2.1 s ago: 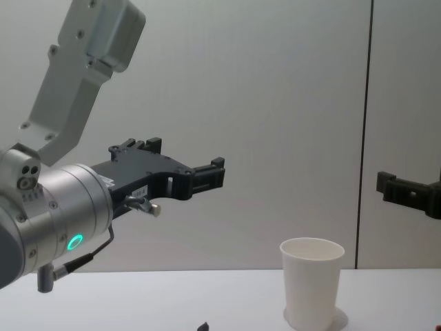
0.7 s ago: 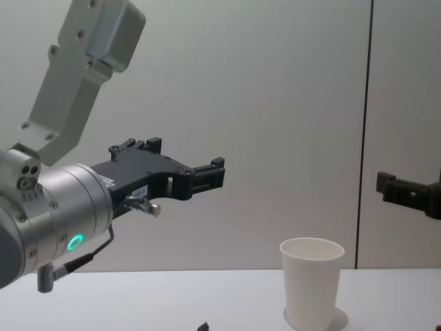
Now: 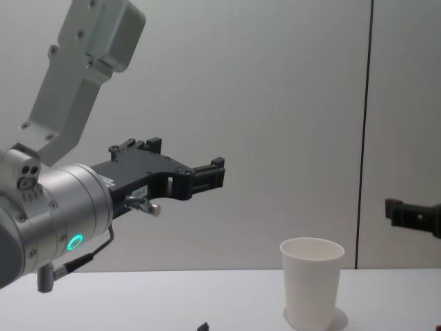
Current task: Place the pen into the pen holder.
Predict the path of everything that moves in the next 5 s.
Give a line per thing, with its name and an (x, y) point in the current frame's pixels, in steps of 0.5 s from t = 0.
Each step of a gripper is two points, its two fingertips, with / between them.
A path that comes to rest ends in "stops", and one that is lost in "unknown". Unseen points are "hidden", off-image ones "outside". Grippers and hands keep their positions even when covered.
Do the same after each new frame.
right gripper: (389, 208)/(440, 203) (405, 238)/(440, 234) (417, 266)/(440, 263) (425, 289)/(440, 287) (426, 297)/(440, 295) (424, 301)/(440, 299) (422, 310)/(440, 308) (418, 316)/(440, 315) (417, 321)/(440, 320) (428, 321)/(440, 321) (433, 321)/(440, 319)

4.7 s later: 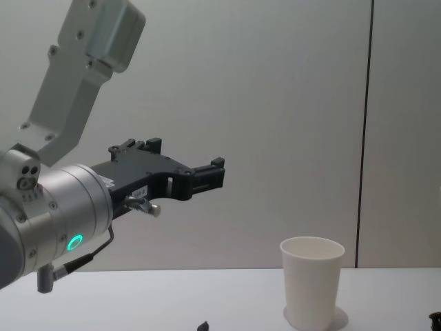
black marker with red ends: hidden hidden (438, 290) (435, 268) (420, 235) (395, 201) (356, 178) (325, 177) (313, 184) (311, 193) (306, 221)
right gripper: (433, 321)/(440, 321) (433, 320)/(440, 319) (429, 288)/(440, 287) (420, 250)/(434, 248) (399, 206)/(414, 203) (373, 165)/(388, 162) (337, 141)/(352, 138) (307, 142)/(322, 138) (296, 150)/(310, 146) (294, 158)/(308, 155) (292, 165)/(313, 160)

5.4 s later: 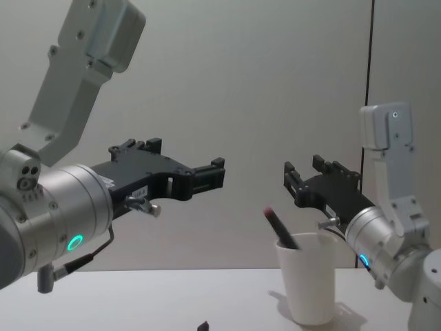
black marker with red ends: (297, 255) (299, 259) (302, 263) stops
left gripper: (156, 147)/(219, 170) (156, 147)/(219, 170) (156, 147)/(219, 170) (156, 147)/(219, 170) (156, 147)/(219, 170) (156, 147)/(219, 170) (156, 147)/(219, 170) (156, 147)/(219, 170) (152, 150)/(215, 173) (139, 171)/(204, 192) (123, 204)/(188, 220)
right gripper: (288, 170)/(318, 163) (290, 175)/(327, 165) (292, 179)/(336, 168) (305, 181)/(355, 170) (340, 184)/(392, 173) (381, 195)/(427, 183) (418, 210)/(440, 199) outside outside outside outside

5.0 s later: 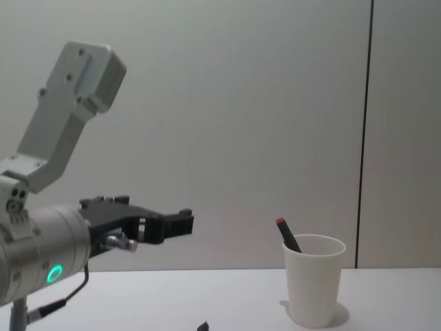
left gripper: (123, 204)/(188, 220) (129, 243)/(192, 255) (134, 283)/(196, 290) (143, 304)/(204, 311) (150, 323)/(209, 330) (154, 330)/(210, 330) (160, 330)/(216, 330) (167, 330)/(223, 330) (173, 330)/(228, 330) outside outside

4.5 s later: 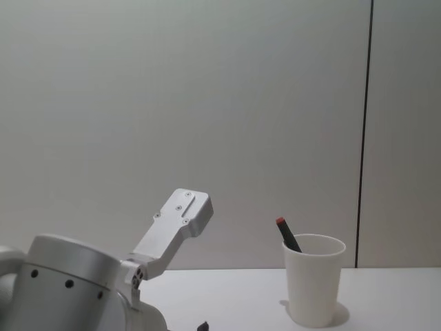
black and clear pen: (203, 328) (209, 328) (215, 328) (222, 329) (212, 326) (198, 304) (200, 267) (222, 222) (252, 195) (286, 185) (324, 192)
left gripper: outside outside outside outside outside (182, 306)/(196, 312) (185, 281)/(198, 286) (201, 240)/(213, 245) (226, 217)/(239, 222) (256, 210)/(269, 216) (290, 218)/(303, 224)

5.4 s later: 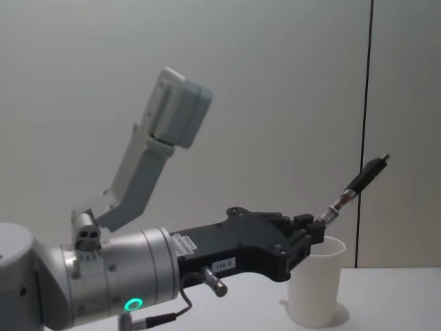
black and clear pen: (343, 200) (361, 202) (378, 201) (391, 200) (396, 199) stops
left gripper: (307, 224)/(320, 231) (323, 225)/(337, 233) (340, 224)/(353, 232) (352, 222)/(366, 231) (357, 221)/(371, 230) stops

